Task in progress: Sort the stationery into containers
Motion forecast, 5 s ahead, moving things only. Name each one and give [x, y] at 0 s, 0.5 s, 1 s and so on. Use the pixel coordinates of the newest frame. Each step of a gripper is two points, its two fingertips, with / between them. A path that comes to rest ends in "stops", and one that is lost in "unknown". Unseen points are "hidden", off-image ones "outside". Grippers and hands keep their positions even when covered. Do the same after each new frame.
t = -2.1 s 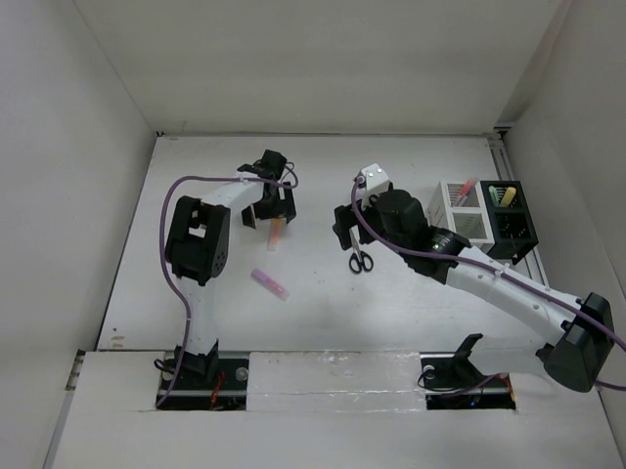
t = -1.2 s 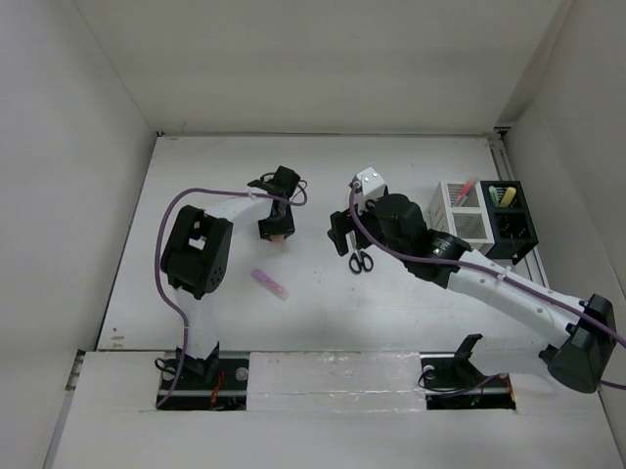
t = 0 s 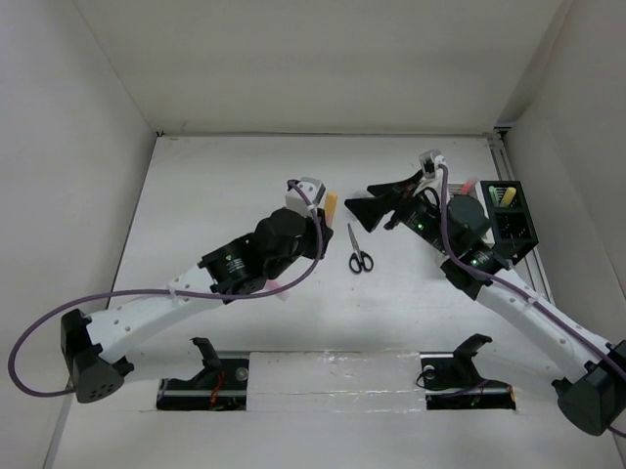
orange highlighter: [330, 211] [336, 215] [382, 184] hidden [507, 198] [505, 202] hidden [509, 201] stops
robot's left gripper: [324, 228]/[330, 229] [331, 231]/[336, 233] [298, 222]/[337, 232] [233, 240]/[274, 237] [239, 241]/[280, 238] [242, 240]/[282, 239] [234, 243]/[270, 229] [247, 266]/[276, 243] [268, 296]/[294, 271] [259, 304]/[279, 282] [268, 294]/[275, 287]
robot's right gripper: [345, 200]/[367, 187] [325, 207]/[334, 201] [375, 168]/[381, 165] [504, 159]/[512, 160] [515, 165]/[523, 167] [499, 166]/[533, 175] [431, 142]/[469, 138] [365, 194]/[396, 178] [361, 201]/[391, 185] stops

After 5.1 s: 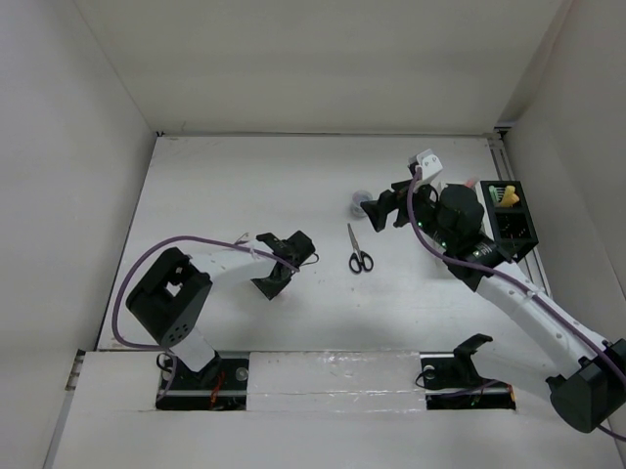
purple-pink highlighter: [270, 284] hidden [330, 222] [348, 215] [382, 208] [494, 194] [500, 195] [502, 199] hidden hidden [505, 202]
robot's left gripper: [270, 293]/[274, 289] [308, 272]/[315, 270] [328, 236]/[335, 237] [341, 234]/[348, 237] [310, 225]/[351, 234] [236, 241]/[278, 237] [239, 246]/[280, 244] [239, 245]/[280, 245] [245, 247]/[286, 245] [278, 237]/[318, 232] [321, 251]/[354, 249]
robot's right gripper: [361, 202]/[390, 185] [382, 192]/[407, 183] [349, 214]/[365, 197] [331, 217]/[342, 207] [367, 183]/[373, 180] [510, 172]/[517, 175] [509, 167]/[516, 169] [502, 166]/[532, 176] [462, 139]/[499, 144] [415, 183]/[452, 182] [416, 197]/[454, 195]

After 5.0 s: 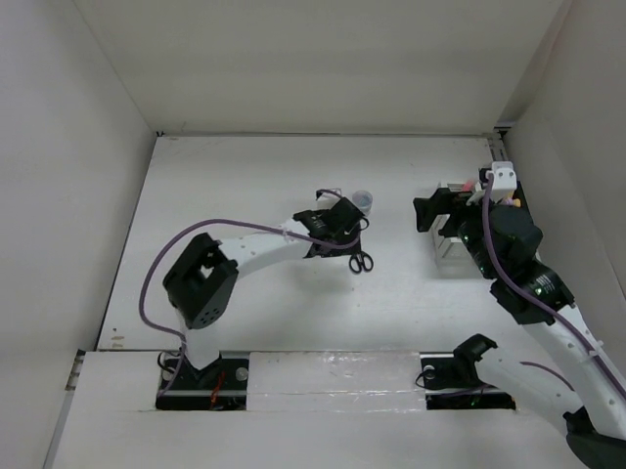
black-handled scissors: [358, 251] [358, 251] [358, 251] [351, 251] [345, 272] [332, 240] [329, 223] [348, 213] [393, 188] [467, 178] hidden
robot's left gripper: [318, 251]/[351, 249] [335, 257]/[364, 256] [327, 261]/[352, 260] [335, 263]/[341, 263] [330, 280]/[332, 280] [309, 255]/[311, 255] [310, 238]/[312, 238] [316, 238]/[318, 238] [295, 237]/[336, 239] [262, 244]/[304, 243] [250, 253]/[291, 252]
robot's right gripper: [416, 197]/[454, 195] [407, 205]/[445, 202] [407, 205]/[444, 202] [405, 206]/[442, 202] [404, 207]/[439, 202] [364, 223]/[386, 208] [340, 217]/[355, 205] [324, 211]/[333, 205] [360, 179]/[360, 179] [505, 163]/[506, 163] [549, 187]/[549, 187]

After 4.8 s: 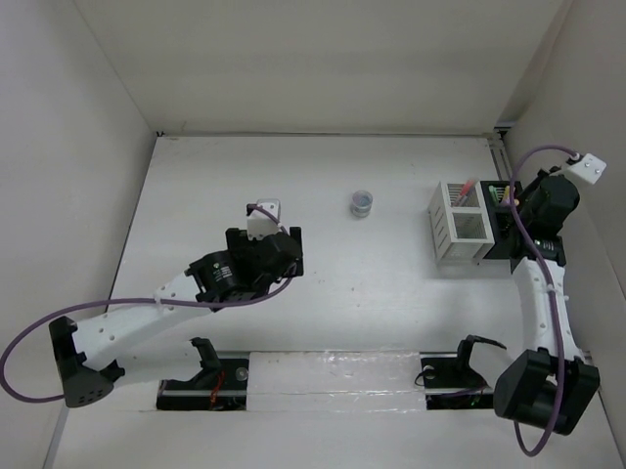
robot's left gripper: [252, 253]/[293, 253] [246, 251]/[287, 249] [247, 251]/[288, 250] [247, 251]/[288, 250] [248, 252]/[289, 252] [260, 243]/[301, 239] [302, 211]/[339, 204] [340, 196]/[374, 195] [346, 204]/[379, 205] [316, 198]/[352, 195] [248, 206]/[287, 192]
robot's right gripper: [544, 181]/[545, 182] [539, 191]/[539, 192] [541, 193]/[541, 193] [537, 197]/[546, 202] [513, 167]/[549, 185] [453, 170]/[492, 178] [399, 207]/[439, 205] [416, 216]/[455, 213] [412, 218]/[451, 214] [396, 203]/[434, 201] [357, 183]/[388, 178]

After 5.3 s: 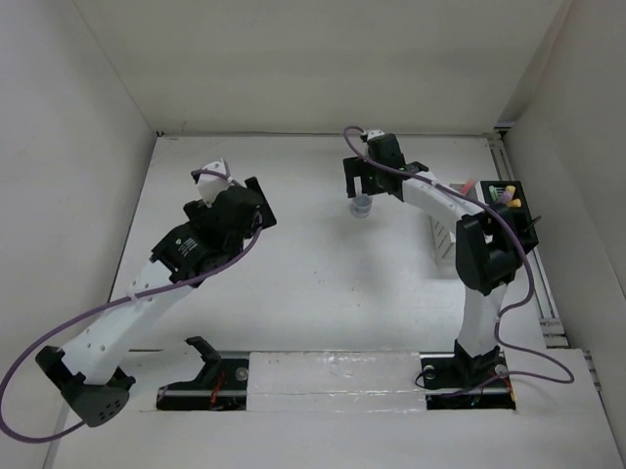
small clear round jar: [361, 203] [361, 203] [361, 203] hidden hidden hidden [465, 231] stops
robot's left gripper: [223, 222]/[263, 207] [220, 234]/[260, 222] [221, 233]/[261, 221] [224, 234]/[263, 223] [225, 233]/[264, 223] [225, 233]/[264, 223] [224, 234]/[263, 224] [224, 234]/[263, 224] [200, 224]/[241, 208] [141, 240]/[180, 218] [138, 250]/[175, 229]
robot's right gripper: [349, 190]/[378, 185] [350, 204]/[376, 199] [354, 203]/[374, 198] [450, 168]/[476, 170] [454, 216]/[478, 223] [468, 216]/[491, 225] [460, 217]/[488, 227] [447, 201]/[482, 211] [422, 209]/[463, 208] [490, 236]/[533, 239] [487, 244]/[531, 247]

